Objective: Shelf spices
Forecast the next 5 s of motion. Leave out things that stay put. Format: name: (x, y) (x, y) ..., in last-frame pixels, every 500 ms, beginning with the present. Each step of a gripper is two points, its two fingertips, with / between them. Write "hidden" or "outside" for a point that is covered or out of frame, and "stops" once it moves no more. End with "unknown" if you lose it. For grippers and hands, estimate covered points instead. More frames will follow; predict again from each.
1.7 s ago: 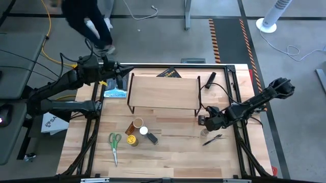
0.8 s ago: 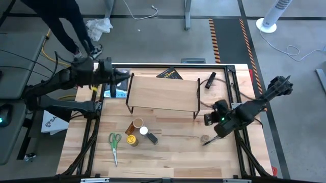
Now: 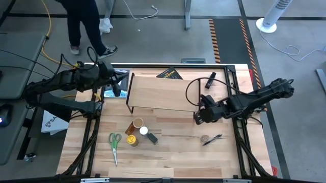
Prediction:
robot's left gripper: (128, 74)/(128, 74) (129, 78)/(129, 78) (126, 109)/(126, 109) (129, 113)/(129, 113) (136, 112)/(136, 113) (153, 120)/(152, 128) (158, 129)/(151, 138) (157, 133)/(151, 142) (155, 137)/(153, 141) (160, 111)/(160, 117) (142, 77)/(146, 79)
robot's right gripper: (198, 114)/(198, 114) (196, 113)/(196, 113) (201, 126)/(201, 126) (200, 122)/(200, 122) (197, 121)/(197, 121) (190, 127)/(192, 122) (190, 130)/(193, 121) (191, 129)/(195, 120) (192, 129)/(196, 120) (194, 127)/(199, 119) (194, 125)/(200, 119)

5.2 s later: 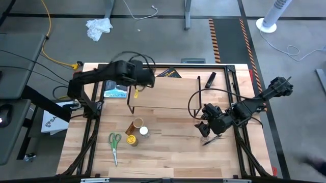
robot's left gripper: (139, 78)/(143, 79) (136, 88)/(140, 88) (132, 87)/(143, 88) (125, 82)/(136, 85) (129, 109)/(134, 122) (128, 109)/(132, 122) (131, 111)/(138, 122) (130, 136)/(135, 149) (130, 133)/(130, 145) (133, 135)/(131, 146) (132, 135)/(130, 146)
robot's right gripper: (195, 125)/(200, 119) (195, 125)/(200, 119) (195, 126)/(200, 119) (196, 127)/(201, 120) (191, 128)/(196, 122) (185, 124)/(191, 121) (190, 136)/(193, 129) (195, 137)/(196, 128) (194, 134)/(195, 125) (192, 131)/(194, 123) (190, 128)/(194, 120)

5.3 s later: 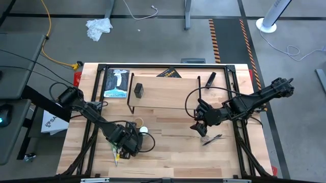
robot's left gripper: (134, 137)/(132, 146) (140, 131)/(138, 141) (147, 92)/(150, 101) (141, 84)/(145, 91) (144, 84)/(148, 92) (147, 80)/(151, 90) (145, 109)/(145, 111) (151, 102)/(151, 102) (149, 95)/(149, 95) (147, 120)/(147, 122) (146, 126)/(142, 134)

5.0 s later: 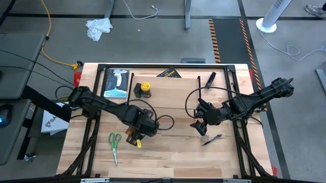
robot's left gripper: (146, 126)/(142, 134) (149, 127)/(142, 135) (147, 127)/(140, 135) (146, 128)/(139, 135) (147, 132)/(142, 137) (164, 119)/(160, 125) (162, 94)/(159, 100) (156, 86)/(155, 93) (156, 84)/(155, 92) stops
robot's right gripper: (190, 125)/(194, 118) (190, 125)/(194, 118) (190, 125)/(194, 117) (191, 125)/(195, 117) (191, 125)/(196, 117) (196, 131)/(198, 122) (198, 130)/(200, 122) (195, 130)/(198, 123) stops

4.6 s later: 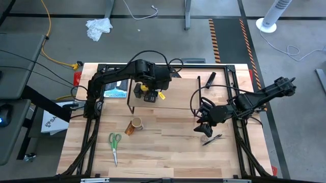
robot's left gripper: (157, 83)/(156, 92) (156, 82)/(155, 91) (152, 83)/(152, 93) (133, 116)/(133, 125) (135, 116)/(139, 124) (135, 118)/(139, 125) (137, 115)/(142, 122) (141, 111)/(144, 119) (141, 109)/(145, 119) (138, 110)/(143, 122) (134, 114)/(141, 125)

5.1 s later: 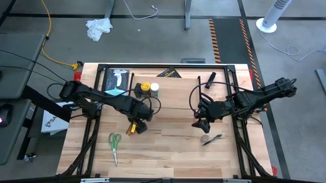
robot's left gripper: (134, 116)/(140, 127) (135, 114)/(141, 126) (133, 114)/(138, 125) (135, 116)/(139, 128) (134, 117)/(137, 126) (145, 115)/(146, 125) (158, 77)/(160, 88) (162, 80)/(162, 90) (163, 80)/(162, 92) (158, 78)/(159, 92) (138, 112)/(144, 124)

